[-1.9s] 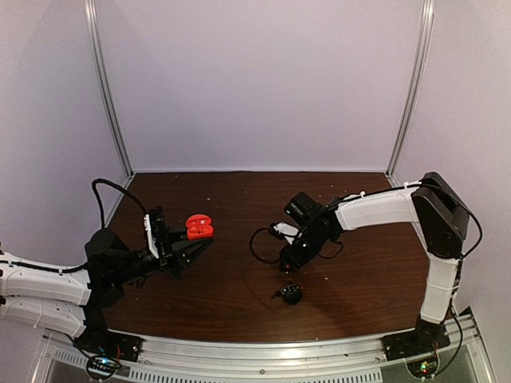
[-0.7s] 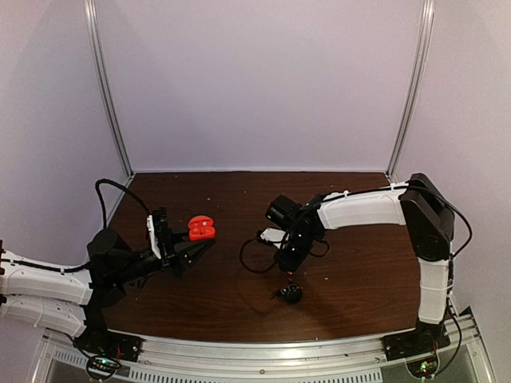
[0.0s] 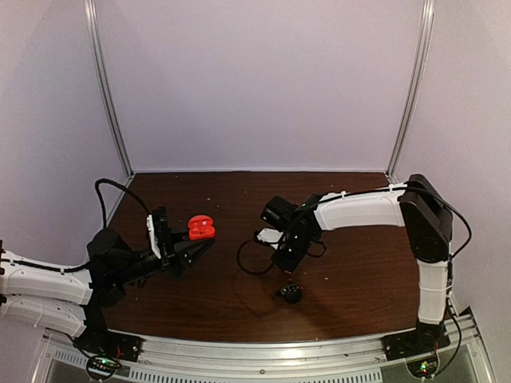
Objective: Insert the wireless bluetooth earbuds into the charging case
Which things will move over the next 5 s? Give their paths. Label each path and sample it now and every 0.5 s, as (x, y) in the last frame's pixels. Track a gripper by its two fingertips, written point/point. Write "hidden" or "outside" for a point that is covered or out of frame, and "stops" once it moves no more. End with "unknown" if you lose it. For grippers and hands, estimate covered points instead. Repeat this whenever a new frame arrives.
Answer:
red charging case: (201, 227) (198, 222) (203, 217) (207, 217) (208, 218) (208, 218) (208, 216) (207, 215) (207, 214) (211, 218) (213, 221)
red earbud: (288, 272) (278, 225) (248, 196) (226, 202) (214, 211) (211, 212) (209, 212) (210, 213) (213, 213) (216, 218) hidden
robot's left gripper: (210, 231)/(213, 238) (207, 225)/(210, 232) (212, 221)/(214, 227) (218, 222)/(219, 229) (221, 223)/(220, 230) (221, 223)/(221, 230) (220, 221)/(220, 228) (220, 220)/(220, 227) (219, 219)/(219, 226) (223, 225)/(223, 232) (224, 226)/(225, 233)
robot's right gripper: (283, 268)/(285, 265) (274, 224)/(276, 221) (251, 182)/(253, 179) (226, 197)/(228, 193) (215, 212)/(216, 208) (209, 213)/(211, 209) (208, 213)/(210, 208) (211, 219)/(215, 210) (213, 225)/(220, 205) (214, 209)/(218, 200) (214, 217)/(215, 215)

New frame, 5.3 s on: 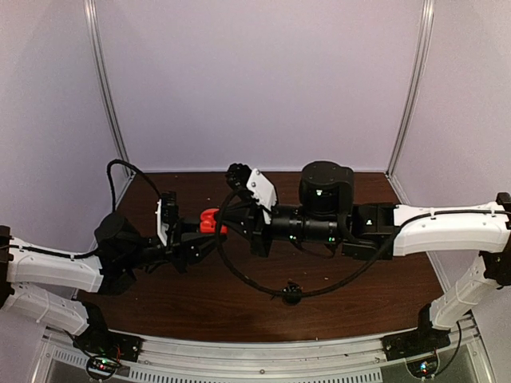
red charging case: (213, 222) (213, 223) (215, 222) (214, 223) (216, 226) (218, 228) (221, 222) (225, 226) (229, 230) (258, 226) (300, 222)
robot's left gripper: (224, 227)/(225, 234) (225, 229)/(226, 237) (226, 228)/(227, 236) (227, 228)/(227, 235) (227, 229)/(227, 236) (228, 229)/(229, 236) (224, 221)/(227, 228) (237, 233)/(237, 241) (237, 233)/(238, 245) (229, 212)/(236, 244) (215, 203)/(229, 230)
robot's right gripper: (215, 218)/(215, 218) (213, 229)/(220, 210) (221, 219)/(230, 192) (215, 241)/(216, 219) (216, 247)/(216, 223) (220, 251)/(223, 221) (229, 221)/(240, 200) (225, 232)/(227, 220) (227, 233)/(228, 226) (251, 209)/(253, 203) (298, 222)/(302, 222)

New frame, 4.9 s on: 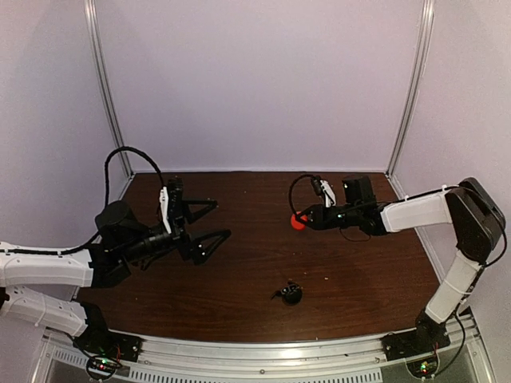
red charging case: (299, 221) (308, 229) (313, 227) (312, 227) hidden hidden hidden (313, 226) stops
robot's left gripper: (215, 203)/(229, 230) (215, 206)/(230, 231) (216, 206)/(231, 232) (217, 208)/(232, 234) (218, 207)/(233, 233) (219, 206)/(234, 232) (213, 202)/(231, 227) (207, 203)/(226, 226) (210, 216)/(228, 239) stops
robot's right gripper: (296, 218)/(300, 218) (309, 223)/(313, 224) (309, 221)/(322, 220) (305, 227)/(320, 222) (302, 228)/(317, 221) (308, 231)/(319, 224) (306, 225)/(327, 213) (316, 184)/(339, 177) (307, 270)/(320, 262) (290, 306)/(309, 294) (279, 310)/(302, 295)

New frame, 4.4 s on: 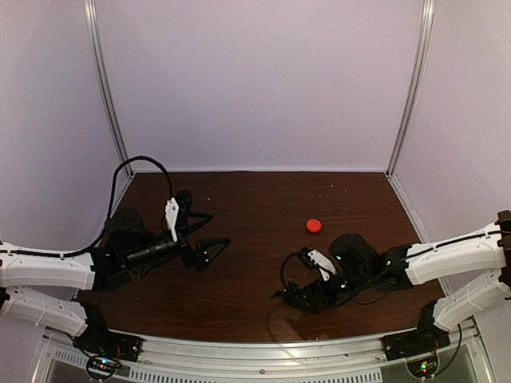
black charging case: (291, 294) (291, 294) (291, 294) (291, 291) (294, 261) (293, 242) (287, 234) (278, 220) (271, 208) (271, 210) (268, 212)
robot's left gripper: (212, 217)/(229, 241) (210, 217)/(228, 241) (210, 217)/(228, 241) (209, 216)/(227, 239) (213, 217)/(230, 236) (245, 231)/(251, 242) (258, 235)/(260, 250) (243, 219)/(254, 240) (260, 214)/(272, 233) (265, 215)/(276, 234) (265, 214)/(274, 229)
robot's right gripper: (292, 304)/(309, 292) (279, 310)/(302, 295) (281, 302)/(300, 291) (284, 299)/(298, 291) (286, 268)/(301, 258) (287, 245)/(302, 232) (278, 253)/(291, 235) (269, 214)/(284, 207) (260, 214)/(275, 212) (260, 213)/(274, 212) (257, 218)/(271, 217)

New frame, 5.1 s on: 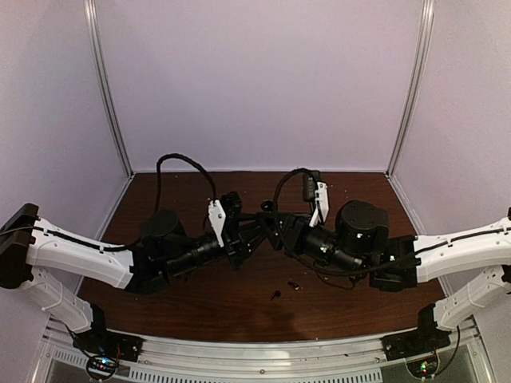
black charging case: (267, 211) (264, 211) (261, 222) (260, 234) (259, 237) (265, 240) (266, 239) (263, 235) (263, 234) (260, 234) (248, 237)
robot's left gripper: (267, 217)/(273, 227) (264, 216)/(269, 224) (256, 229)/(258, 238) (258, 240)/(259, 250) (257, 240)/(258, 251) (256, 241)/(258, 268) (243, 235)/(248, 258) (251, 235)/(259, 254) (258, 234)/(264, 246) (257, 234)/(261, 242) (240, 241)/(242, 250)
robot's right gripper: (257, 218)/(270, 217) (256, 217)/(279, 213) (282, 211)/(294, 193) (266, 239)/(269, 224) (266, 235)/(267, 229) (265, 236)/(266, 235) (265, 237)/(265, 236) (268, 227)/(269, 227) (269, 233)/(270, 232) (267, 234)/(274, 226) (281, 230)/(288, 208)

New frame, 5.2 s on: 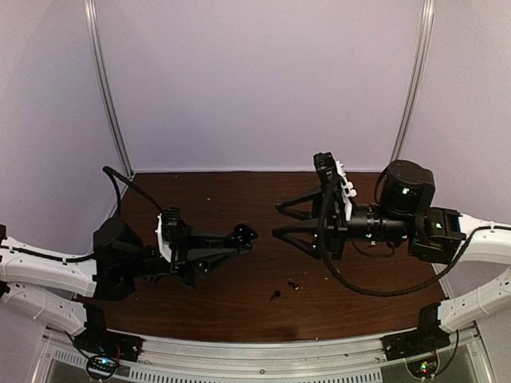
black charging case: (243, 238) (238, 234) (236, 232) (234, 233) (232, 237) (232, 241) (234, 244) (234, 245) (233, 246) (225, 253) (227, 260)
robot's left gripper: (237, 239)/(237, 249) (235, 237)/(235, 249) (231, 233)/(231, 245) (231, 234)/(230, 246) (228, 227)/(227, 250) (232, 235)/(234, 263) (244, 243)/(245, 266) (246, 244)/(247, 263) (246, 248)/(246, 260) (237, 255)/(237, 267) (239, 261)/(239, 273)
robot's right gripper: (273, 231)/(277, 208) (251, 227)/(251, 209) (240, 228)/(240, 215) (234, 227)/(234, 220) (233, 228)/(233, 221) (234, 233)/(234, 226) (235, 237)/(236, 231) (234, 239)/(235, 232) (233, 239)/(234, 232) (251, 241)/(253, 212) (264, 261)/(266, 235)

